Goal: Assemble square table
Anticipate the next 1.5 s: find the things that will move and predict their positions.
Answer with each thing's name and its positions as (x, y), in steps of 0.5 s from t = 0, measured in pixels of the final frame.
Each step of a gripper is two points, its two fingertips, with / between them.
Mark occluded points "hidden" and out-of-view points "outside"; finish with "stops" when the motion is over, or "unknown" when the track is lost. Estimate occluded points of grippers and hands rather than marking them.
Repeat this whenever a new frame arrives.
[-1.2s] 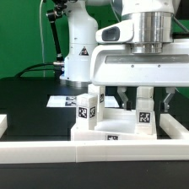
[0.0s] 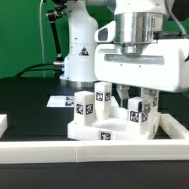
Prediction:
gripper: (130, 109)/(142, 112) (122, 107)/(144, 113) (129, 91)/(157, 95) (129, 92)/(156, 96)

